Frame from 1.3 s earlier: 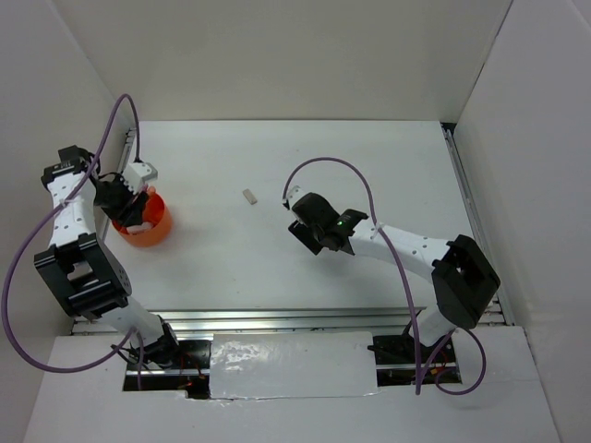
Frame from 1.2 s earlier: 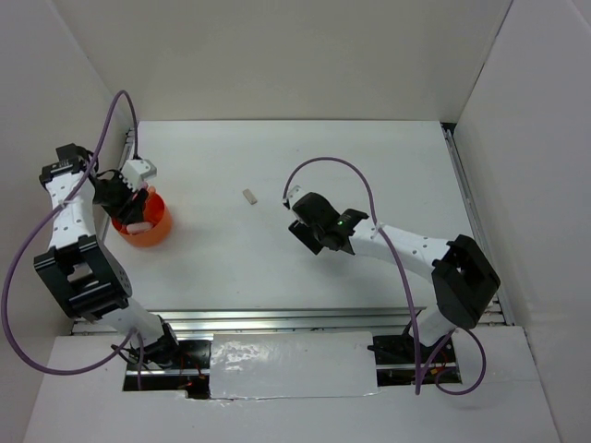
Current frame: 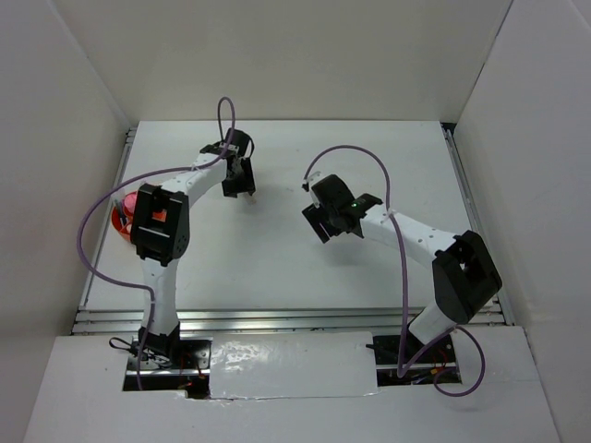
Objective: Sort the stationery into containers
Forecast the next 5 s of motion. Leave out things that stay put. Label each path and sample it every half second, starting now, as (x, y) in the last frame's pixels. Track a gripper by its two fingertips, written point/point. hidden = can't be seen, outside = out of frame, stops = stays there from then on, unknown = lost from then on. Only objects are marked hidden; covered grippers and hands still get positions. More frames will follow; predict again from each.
small beige eraser: (249, 197) (249, 197) (249, 197) (251, 198) (232, 192) hidden hidden hidden (158, 206) (159, 212) hidden
robot's left gripper: (237, 196)/(250, 194) (236, 195)/(249, 191) (240, 193)/(251, 189) (246, 193)/(251, 191) (234, 179)/(239, 179) (170, 177)/(176, 178) (142, 177)/(148, 179) (148, 179)/(153, 180) (149, 185)/(154, 186) (151, 188)/(157, 190) (191, 151)/(218, 166)
robot's right gripper: (324, 232)/(342, 219) (325, 232)/(343, 219) (325, 232)/(343, 219) (325, 233)/(344, 220) (325, 233)/(344, 221) (323, 236)/(341, 223) (319, 241)/(342, 223) (319, 241)/(342, 223) (319, 242)/(342, 224) (318, 242)/(341, 223) (342, 224)/(369, 211)

